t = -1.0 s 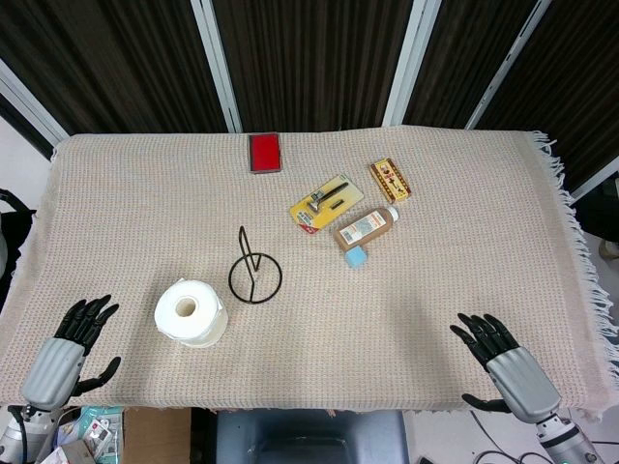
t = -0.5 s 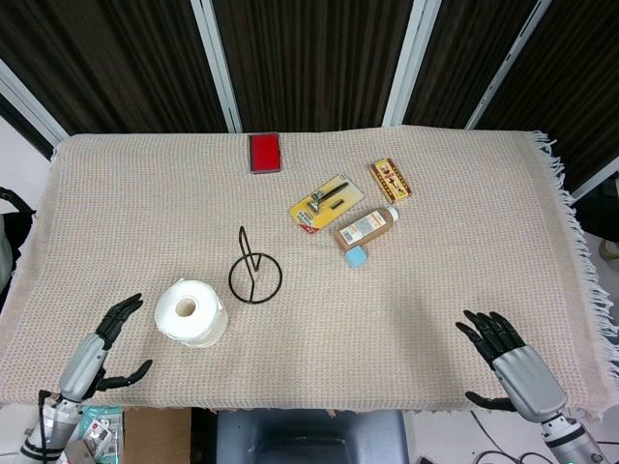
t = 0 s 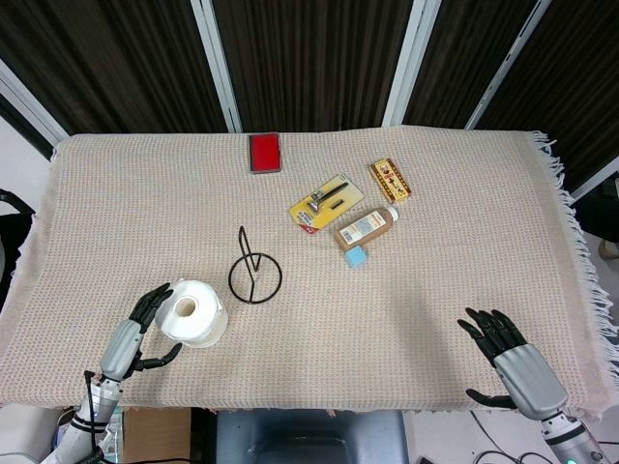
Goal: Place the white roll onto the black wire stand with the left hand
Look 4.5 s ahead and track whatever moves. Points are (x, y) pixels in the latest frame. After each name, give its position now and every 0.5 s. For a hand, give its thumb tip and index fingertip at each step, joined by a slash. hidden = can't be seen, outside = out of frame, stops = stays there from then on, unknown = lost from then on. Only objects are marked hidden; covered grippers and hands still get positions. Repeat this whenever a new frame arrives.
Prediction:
white paper roll: (192, 313) (192, 312) (190, 306) (169, 278) (166, 235) (200, 224) (218, 224) (227, 224) (236, 229) (251, 269)
left hand: (181, 343)/(173, 291) (190, 339)/(180, 286) (188, 323)/(180, 284) (167, 302)/(150, 260) (162, 267)/(137, 216) (195, 254)/(174, 202) (215, 251)/(197, 200) (224, 250)/(209, 199) (233, 258)/(215, 192) (221, 259)/(201, 198)

